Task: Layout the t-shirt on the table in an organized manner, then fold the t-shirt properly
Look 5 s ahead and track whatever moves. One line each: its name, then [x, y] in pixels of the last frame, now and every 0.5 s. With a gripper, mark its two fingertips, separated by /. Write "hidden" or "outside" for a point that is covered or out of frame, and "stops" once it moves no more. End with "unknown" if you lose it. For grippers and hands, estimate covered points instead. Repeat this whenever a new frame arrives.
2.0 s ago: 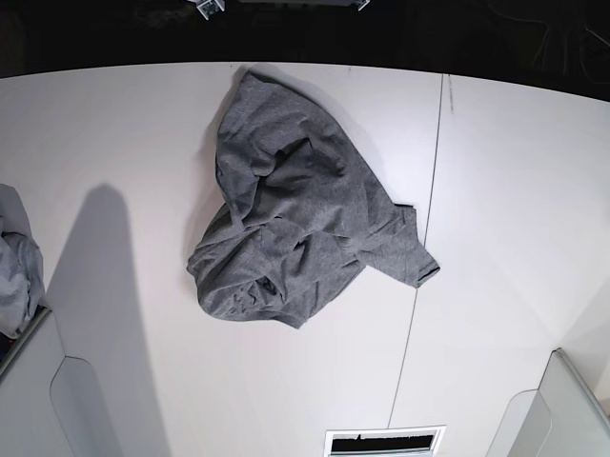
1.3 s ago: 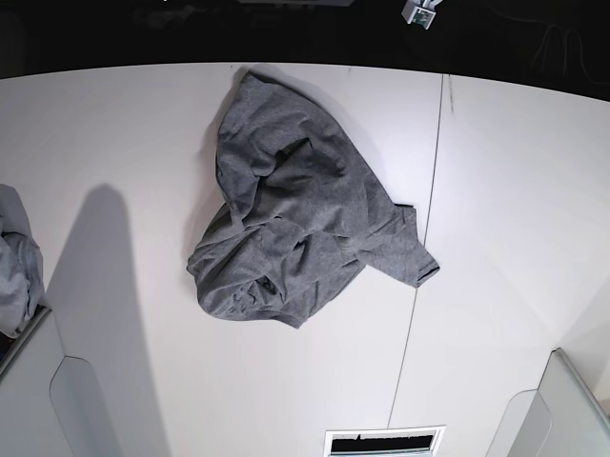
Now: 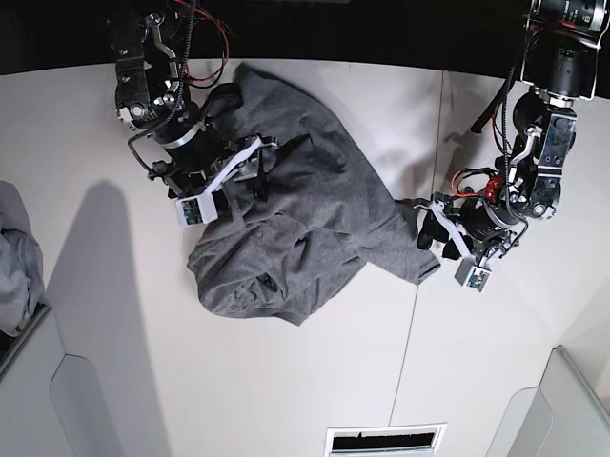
dark grey t-shirt: [297, 211] [297, 212] [307, 216] [288, 203] [294, 194] [273, 192] [276, 199] [289, 202] [294, 203] stops
robot's left gripper: [436, 260]/[410, 250] [415, 263]/[389, 257] [445, 274]/[444, 273] [436, 227]/[435, 226] [455, 232]/[454, 231] [467, 230]/[466, 229] [481, 244]/[480, 244] [492, 243]/[478, 235] [476, 238]/[463, 231] [480, 228]/[458, 216] [448, 212]/[434, 207]
robot's right gripper: [264, 211]/[230, 216] [260, 221]/[247, 223] [233, 242]/[232, 242] [160, 211]/[149, 212] [154, 238]/[129, 237] [67, 279]/[42, 271] [87, 276]/[51, 266] [144, 272]/[109, 271] [221, 163]/[188, 198] [242, 166]/[207, 196] [272, 218]/[232, 238]

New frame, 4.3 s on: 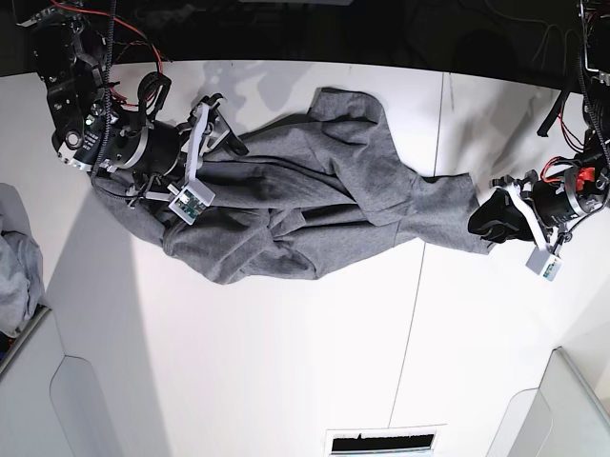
dark grey t-shirt: [293, 204] [293, 204] [293, 207] [337, 238] [305, 243] [305, 243] [305, 243] [299, 244] [280, 243] [288, 225] [291, 217]
robot's left gripper: [478, 238]/[463, 229] [456, 215]/[433, 206] [449, 209]/[448, 209] [504, 221]/[503, 221] [498, 230]/[484, 227] [448, 248]/[427, 236] [445, 226]/[418, 213] [447, 219]/[421, 208] [445, 205]/[419, 194] [442, 201]/[419, 186] [385, 306]/[357, 279]
robot's right gripper: [246, 165]/[212, 198] [259, 198]/[221, 221] [249, 244]/[249, 244] [150, 316]/[149, 316] [100, 247]/[73, 239] [282, 253]/[249, 260] [329, 250]/[295, 262] [273, 276]/[271, 277] [134, 211]/[121, 211] [152, 171]/[106, 169] [161, 182]/[118, 181]

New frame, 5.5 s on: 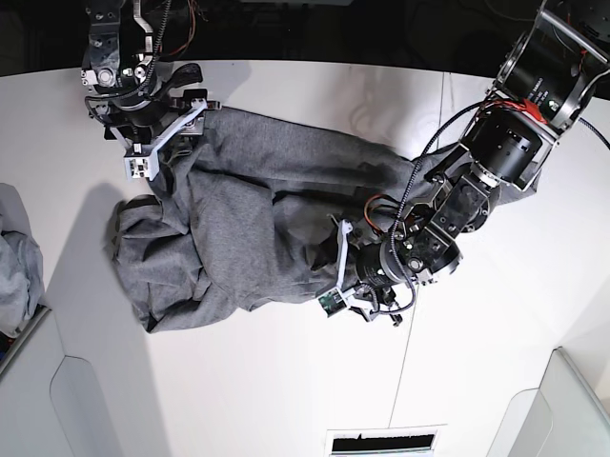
dark grey t-shirt: [291, 216] [288, 211] [292, 212] [318, 232] [318, 232] [318, 232] [318, 232] [318, 232] [316, 228] [306, 209] [301, 201]
robot's left gripper: [321, 298]/[302, 266] [340, 306]/[339, 304] [438, 302]/[436, 300] [464, 322]/[463, 321] [470, 332]/[451, 319] [417, 312]/[390, 295] [388, 315]/[360, 303] [365, 308]/[338, 293] [396, 361]/[393, 360] [415, 398]/[399, 393] [473, 368]/[451, 360]
robot's right gripper: [193, 149]/[154, 148] [158, 152]/[155, 153] [112, 147]/[96, 144] [124, 199]/[92, 190] [181, 240]/[152, 234] [205, 239]/[186, 236] [202, 234]/[187, 232] [202, 234]/[187, 232] [182, 220]/[181, 220] [144, 164]/[132, 164] [118, 245]/[92, 240]

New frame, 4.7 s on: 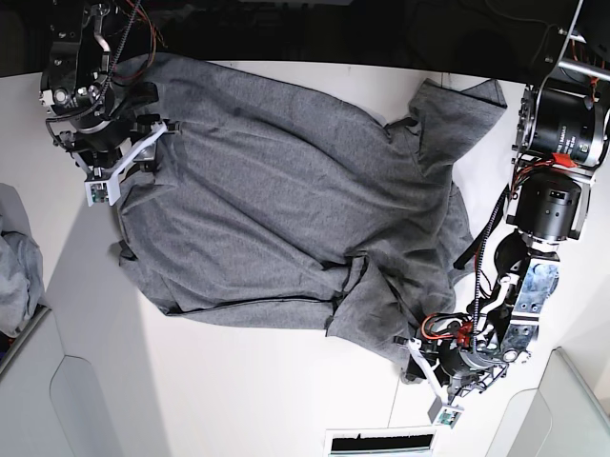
dark grey t-shirt: [301, 201] [301, 201] [300, 202] [296, 208] [294, 209] [293, 210] [296, 210] [311, 208] [316, 208] stops
robot's left gripper: [424, 384]/[399, 377] [469, 312]/[447, 304] [441, 265]/[422, 257] [506, 269]/[504, 268] [511, 298]/[489, 288] [525, 243]/[504, 235] [508, 214]/[480, 209] [540, 228]/[538, 228] [537, 252]/[523, 248] [540, 242]/[521, 238] [523, 233]/[522, 233]
robot's right gripper: [149, 182]/[123, 182] [119, 284]/[94, 277] [143, 267]/[131, 264] [70, 294]/[68, 293] [95, 275]/[68, 269] [113, 185]/[86, 176] [138, 197]/[114, 185] [101, 205]/[101, 205] [127, 203]/[105, 195] [206, 141]/[185, 135] [227, 149]/[225, 149]

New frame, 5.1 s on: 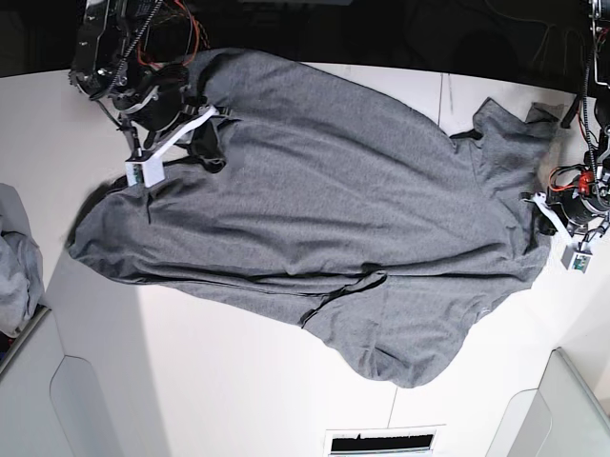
robot's left gripper: [534, 236]/[533, 236] [527, 239]/[526, 239] [533, 246]/[508, 238] [514, 251]/[500, 246] [461, 194]/[460, 194] [459, 221]/[458, 221] [456, 234]/[455, 233] [461, 279]/[460, 278] [440, 190]/[440, 189] [443, 189]/[442, 189] [526, 224]/[506, 218]
robot's right gripper: [208, 159]/[206, 159] [221, 95]/[194, 95] [151, 200]/[124, 196] [161, 229]/[153, 228] [151, 226]/[151, 227] [148, 189]/[148, 189] [176, 151]/[176, 151] [177, 245]/[177, 245] [199, 296]/[199, 296] [276, 272]/[276, 272] [260, 191]/[259, 191]

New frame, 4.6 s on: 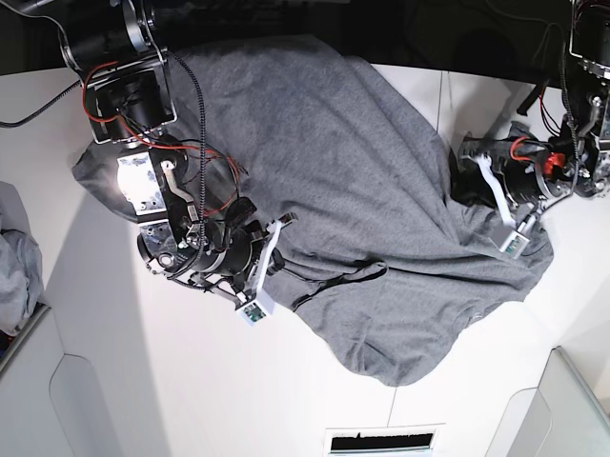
dark grey t-shirt: [315, 198] [315, 198] [315, 198] [315, 198] [315, 198] [315, 199] [312, 207] [310, 216] stops
robot's left gripper: [450, 205]/[448, 204] [530, 215]/[509, 210] [537, 205]/[515, 200] [518, 195]/[497, 192] [509, 195]/[505, 194] [506, 196]/[503, 195] [502, 199]/[498, 199] [505, 201]/[489, 199] [536, 214]/[518, 213] [541, 199]/[520, 199] [484, 182]/[482, 182]
robot's right gripper: [280, 276]/[280, 277] [249, 176]/[248, 176] [148, 107]/[136, 110] [153, 80]/[128, 81] [199, 87]/[174, 88] [174, 135]/[173, 135] [144, 231]/[142, 231] [156, 180]/[131, 182] [147, 89]/[123, 90] [163, 90]/[140, 91] [198, 88]/[191, 88]

